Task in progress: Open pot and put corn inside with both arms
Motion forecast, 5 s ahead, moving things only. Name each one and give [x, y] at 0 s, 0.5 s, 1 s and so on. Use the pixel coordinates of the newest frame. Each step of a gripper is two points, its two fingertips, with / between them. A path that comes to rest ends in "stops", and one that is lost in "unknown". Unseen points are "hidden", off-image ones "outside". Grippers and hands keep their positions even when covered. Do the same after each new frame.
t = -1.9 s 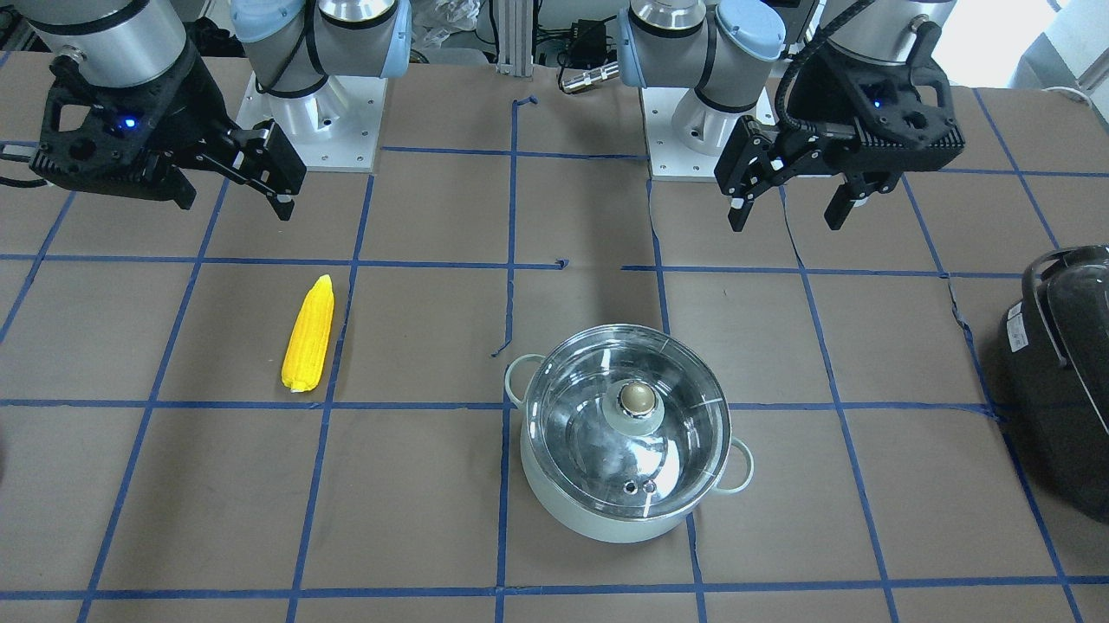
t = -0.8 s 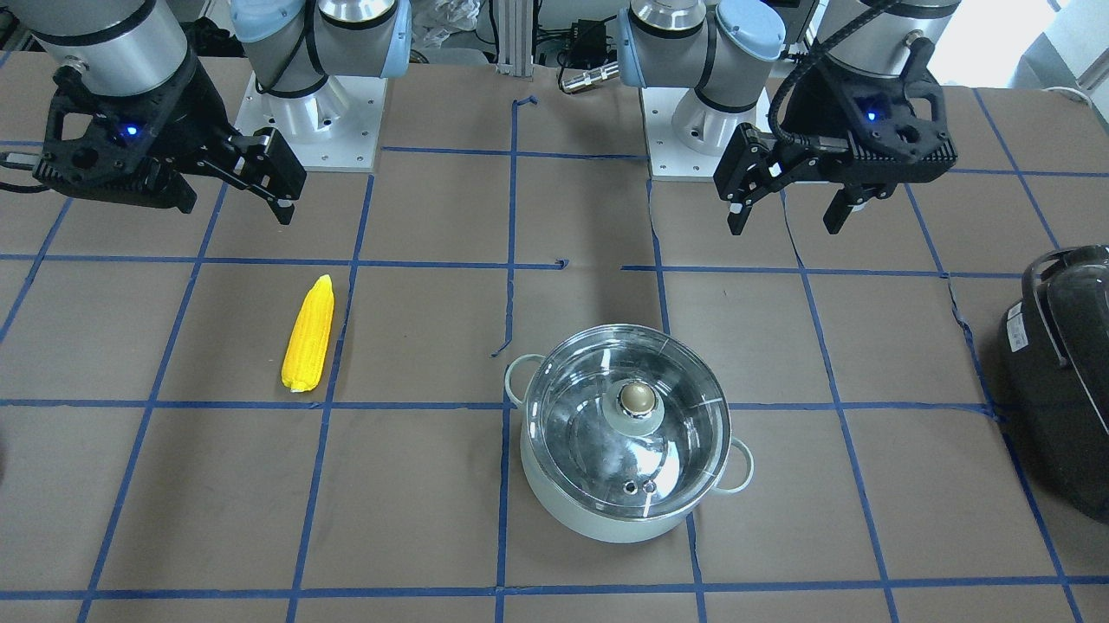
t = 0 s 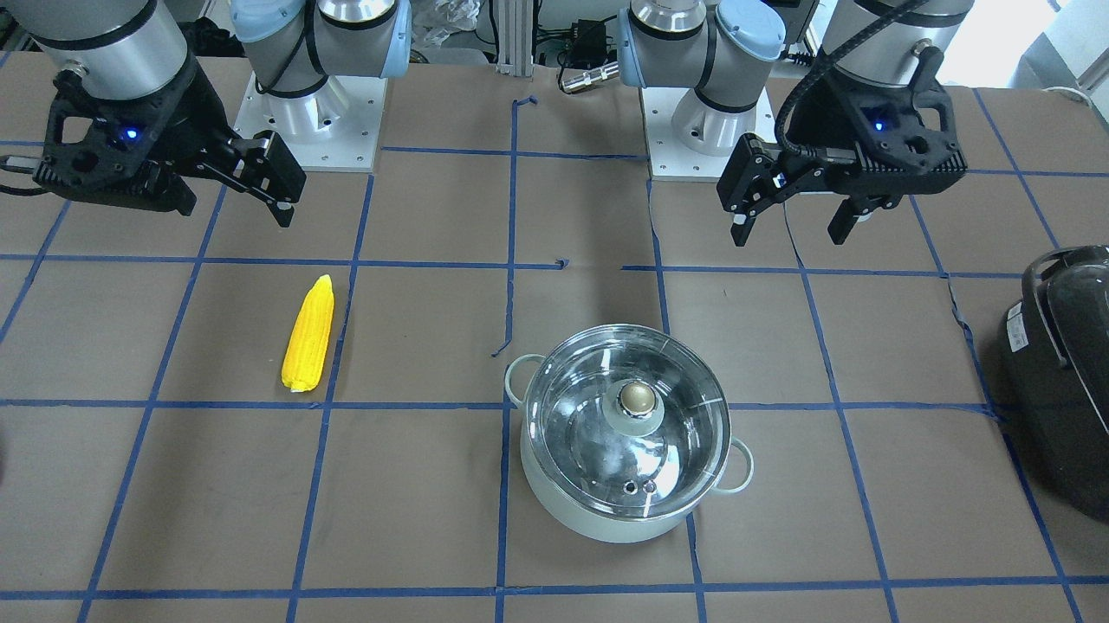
yellow corn cob: [308, 334] [308, 334] [308, 334] [308, 334] [308, 334] [308, 334] [308, 334] [308, 334] [308, 334] [325, 345] [350, 361]
glass pot lid: [627, 417] [627, 417] [627, 417] [627, 417] [627, 417] [627, 417] [635, 414] [683, 396] [731, 378] [778, 381] [822, 395]
robot's left gripper: [827, 241]/[739, 243] [817, 268]/[729, 270] [745, 341]/[661, 343] [683, 390]/[605, 396] [663, 402]/[588, 410] [670, 407]/[606, 415] [660, 410]/[615, 416] [656, 397]/[616, 402] [733, 366]/[689, 368] [858, 366]/[816, 367] [902, 386]/[866, 387]
robot's right gripper: [287, 221]/[197, 210] [287, 221]/[197, 210] [290, 223]/[201, 212] [289, 242]/[202, 231] [297, 301]/[217, 292] [314, 336]/[245, 327] [327, 338]/[265, 329] [337, 342]/[278, 333] [337, 351]/[282, 343] [318, 365]/[288, 360] [325, 386]/[290, 380]

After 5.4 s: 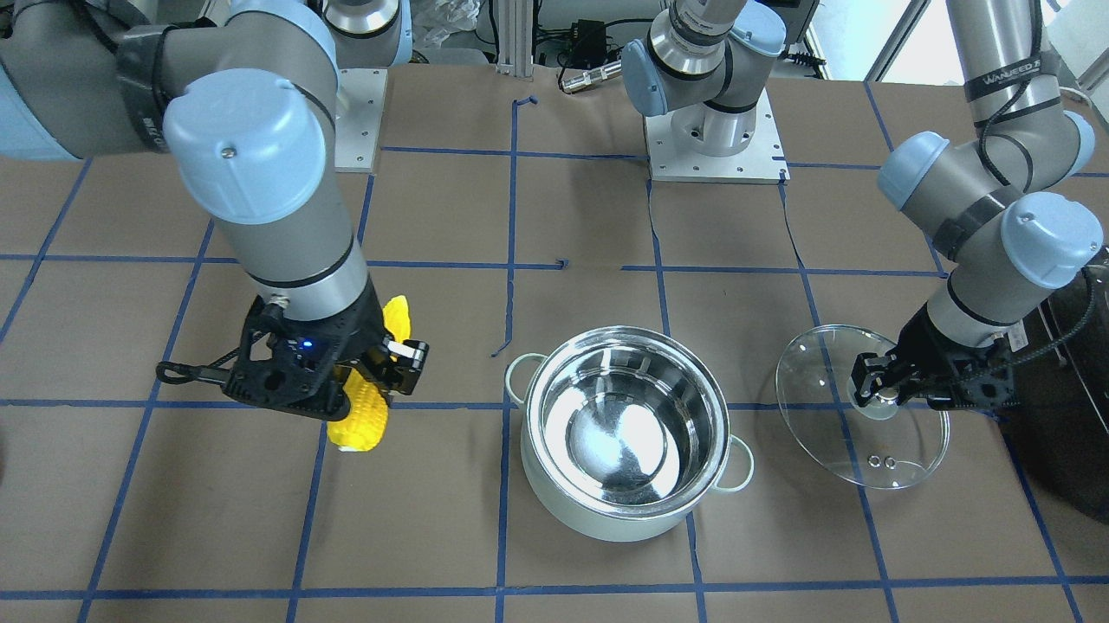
yellow corn cob: [373, 376] [453, 395] [533, 414] [614, 433] stops
robot's left gripper: [890, 402]/[858, 403] [877, 410]/[846, 411] [880, 408]/[848, 410] [893, 404]/[845, 407] [883, 385]/[831, 387] [870, 324]/[813, 330] [807, 229]/[734, 239] [769, 197]/[688, 202] [782, 234]/[697, 242] stops
robot's right gripper: [390, 397]/[357, 391] [539, 439]/[507, 432] [609, 447]/[579, 441] [633, 432]/[602, 431] [646, 427]/[584, 431] [635, 425]/[557, 432] [504, 407]/[417, 404] [361, 317]/[274, 315] [333, 265]/[246, 263] [297, 251]/[208, 244] [294, 232]/[206, 224]

